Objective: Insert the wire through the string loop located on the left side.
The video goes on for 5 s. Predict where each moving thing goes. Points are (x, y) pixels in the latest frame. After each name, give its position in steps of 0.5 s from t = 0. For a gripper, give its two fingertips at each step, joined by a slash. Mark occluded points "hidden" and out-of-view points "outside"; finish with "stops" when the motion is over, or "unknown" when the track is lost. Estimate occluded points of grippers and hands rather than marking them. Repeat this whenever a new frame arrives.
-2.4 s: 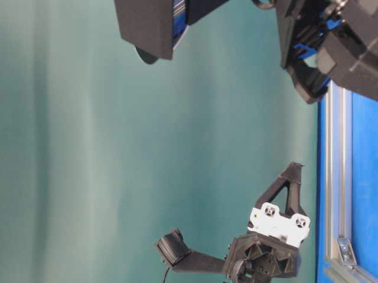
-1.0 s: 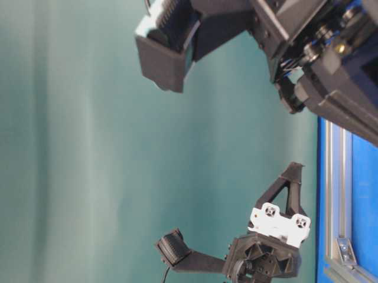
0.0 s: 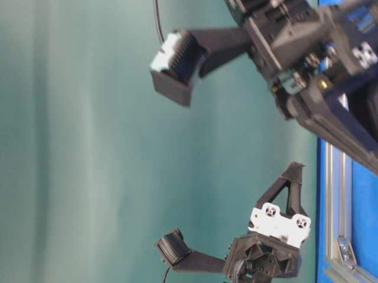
robot's left gripper: (289, 173)/(290, 172) (289, 173)/(290, 172) (290, 173)/(290, 171) (289, 173)/(290, 172) (290, 174)/(291, 173) (290, 174)/(291, 172) (290, 174)/(291, 173) (290, 174)/(291, 172) (290, 174)/(291, 172) (290, 174)/(291, 172) (295, 215)/(296, 214)

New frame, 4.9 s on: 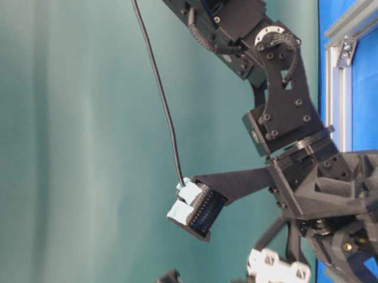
robot's left gripper: (291, 202)/(292, 201) (308, 282)/(309, 282) outside outside outside outside outside outside outside outside outside

